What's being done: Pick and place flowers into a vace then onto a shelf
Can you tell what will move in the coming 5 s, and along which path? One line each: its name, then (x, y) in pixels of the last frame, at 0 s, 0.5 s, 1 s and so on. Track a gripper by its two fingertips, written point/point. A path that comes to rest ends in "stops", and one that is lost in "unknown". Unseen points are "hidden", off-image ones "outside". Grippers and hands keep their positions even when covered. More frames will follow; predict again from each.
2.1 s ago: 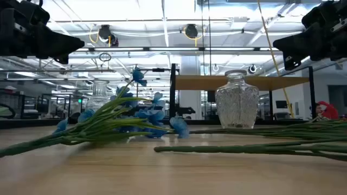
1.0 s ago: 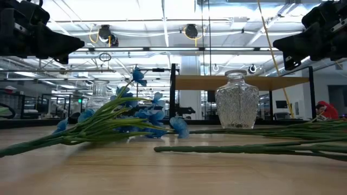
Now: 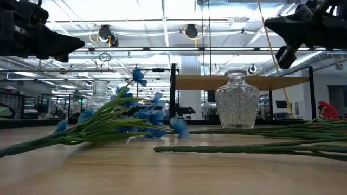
red flower bunch: (298, 128) (298, 128) (298, 128) (298, 128) (298, 128) (298, 128) (299, 127) (299, 126) (292, 111) (294, 70) (289, 27)
pink flower bunch: (282, 149) (282, 149) (282, 149) (282, 149) (282, 149) (282, 149) (282, 149) (282, 149) (282, 149) (286, 150) (303, 147)
robot's left gripper: (84, 44)/(82, 42) (84, 30)/(81, 28) (84, 31)/(82, 29) (85, 34)/(83, 32) (85, 31)/(83, 30) (82, 17)/(80, 15) (79, 9)/(77, 6) (80, 9)/(78, 6) (82, 13)/(80, 10) (84, 17)/(82, 14) (87, 25)/(86, 22)
robot's right gripper: (264, 35)/(264, 36) outside (233, 34)/(232, 34) (242, 63)/(238, 68) (265, 129)/(257, 126) (265, 142)/(260, 139) (265, 147)/(263, 145) (267, 146)/(267, 146) (267, 116)/(267, 116) (272, 76)/(272, 76) (260, 27)/(260, 27)

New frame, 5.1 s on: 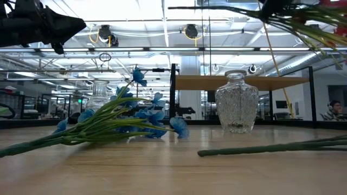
red flower bunch: (287, 18) (314, 14) (307, 24) (300, 32) (293, 32) (290, 34) (295, 32) (298, 26) (302, 15) (303, 4) (289, 2)
pink flower bunch: (306, 146) (304, 114) (314, 122) (322, 128) (316, 125) (303, 124) (301, 124) (301, 123) (296, 104) (289, 96) (291, 138)
robot's left gripper: (87, 25)/(86, 22) (87, 28)/(87, 25) (87, 29)/(87, 26) (88, 33)/(88, 30) (88, 34)/(88, 31) (89, 38)/(89, 36) (89, 39)/(89, 36) (90, 40)/(89, 38) (90, 41)/(89, 38) (90, 43)/(90, 41) (90, 44)/(90, 41)
robot's right gripper: (257, 21)/(257, 21) outside (290, 47)/(290, 47) (275, 40)/(275, 40) (263, 37)/(263, 37) (263, 39)/(263, 39) (267, 34)/(267, 34) (273, 38)/(273, 38) outside outside outside

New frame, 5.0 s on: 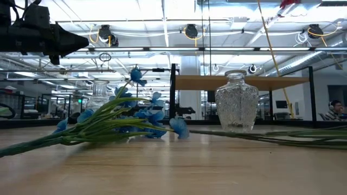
red flower bunch: (289, 2) (289, 16) (287, 28) (267, 20) (247, 11) (263, 15) (275, 17) (282, 15) (268, 13) (262, 12) (259, 11)
robot's left gripper: (90, 44)/(90, 41) (90, 44)/(90, 41) (90, 46)/(90, 43) (90, 48)/(91, 46) (91, 50)/(91, 48) (91, 52)/(91, 50) (91, 48)/(91, 45) (100, 39)/(99, 35) (148, 18)/(149, 12) (184, 27)/(187, 16) (191, 28)/(192, 21)
robot's right gripper: outside outside (259, 37)/(259, 37) (248, 30)/(248, 30) (242, 12)/(242, 12) (252, 26)/(252, 26) (260, 23)/(260, 23) (261, 16)/(261, 16) (245, 15)/(245, 15) (239, 13)/(239, 13) (236, 14)/(236, 14)

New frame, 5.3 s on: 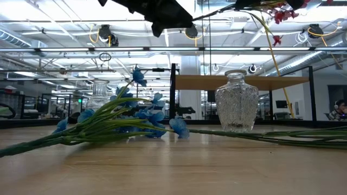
red flower bunch: (257, 10) (255, 8) (257, 7) (247, 3) (239, 1) hidden hidden hidden hidden hidden hidden
robot's left gripper: (192, 25)/(192, 21) (191, 24)/(192, 23) (192, 23)/(192, 23) (192, 26)/(192, 25) (195, 19)/(195, 18) outside outside outside outside outside outside
robot's right gripper: (234, 12)/(234, 12) (232, 11)/(232, 11) (232, 9)/(231, 7) outside outside outside outside outside outside outside outside

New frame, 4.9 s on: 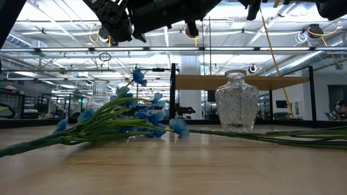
red flower bunch: hidden hidden (237, 6) (237, 11) (237, 13) (237, 14) (237, 16) (242, 18) (248, 20) (242, 31) (244, 34)
robot's left gripper: outside outside (225, 20)/(227, 5) (221, 25)/(222, 4) (216, 31)/(214, 10) (213, 20)/outside (208, 16)/outside (208, 18)/outside (208, 18)/outside (208, 18)/outside (208, 23)/(208, 2)
robot's right gripper: outside outside (229, 1)/(229, 1) (226, 25)/(226, 26) (226, 37)/(226, 37) (230, 45)/(230, 45) (229, 48)/(230, 49) (229, 46)/(229, 47) (231, 55)/(231, 55) (229, 48)/(231, 53) (239, 22)/(238, 31)

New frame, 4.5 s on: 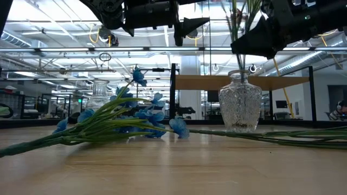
red flower bunch: (242, 31) (244, 34) (241, 34) (237, 35) (244, 35) (247, 35) (247, 35) (248, 35) stops
pink flower bunch: (291, 138) (291, 138) (291, 138) (291, 138) (291, 138) (291, 138) (291, 138) (291, 138) (291, 138) (294, 129) (292, 97)
robot's left gripper: (208, 18)/outside (208, 23)/(208, 2) (208, 26)/(208, 6) (208, 26)/(208, 6) (212, 34)/(212, 10) (200, 38)/(205, 22) (213, 61)/(215, 55) (228, 97)/(229, 94) (226, 127)/(225, 131) (234, 139)/(235, 141) (231, 120)/(231, 120)
robot's right gripper: (229, 48)/(231, 53) (239, 22)/(238, 31) (251, 18)/(248, 28) (258, 36)/(255, 45) (273, 26)/(265, 38) (277, 22)/(268, 34) (275, 8)/(265, 21) (275, 5)/(264, 17) (276, 8)/(266, 21) stops

